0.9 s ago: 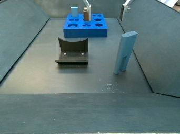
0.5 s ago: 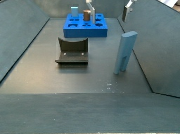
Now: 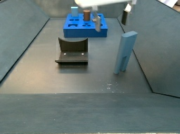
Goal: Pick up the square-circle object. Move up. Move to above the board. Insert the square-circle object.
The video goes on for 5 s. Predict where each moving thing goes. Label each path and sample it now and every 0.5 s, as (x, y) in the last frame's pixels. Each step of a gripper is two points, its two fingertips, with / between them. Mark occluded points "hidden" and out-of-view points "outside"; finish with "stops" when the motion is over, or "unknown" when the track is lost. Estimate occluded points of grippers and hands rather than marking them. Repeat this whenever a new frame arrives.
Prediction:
light blue two-legged square-circle peg: (125, 52) (125, 52) (125, 52) (125, 52) (125, 52) (125, 52) (125, 51) (126, 50) (128, 41) (125, 24) (122, 8)
gripper: (101, 31)/(123, 25) (119, 40)/(136, 31) (115, 43)/(133, 34) (115, 50)/(132, 40) (117, 52)/(134, 43) (121, 50)/(131, 44) (122, 49)/(129, 44) (123, 48)/(131, 44) (125, 38)/(134, 34) (122, 19)/(131, 16) outside

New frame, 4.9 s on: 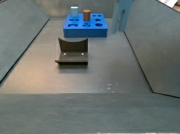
light blue two-legged square-circle peg: (122, 9) (121, 3) (111, 1) hidden hidden hidden hidden (94, 2) (97, 3) (98, 5) (98, 8)
gripper: outside outside outside outside outside outside outside outside outside (95, 1)/(101, 1) (95, 5)/(100, 5)

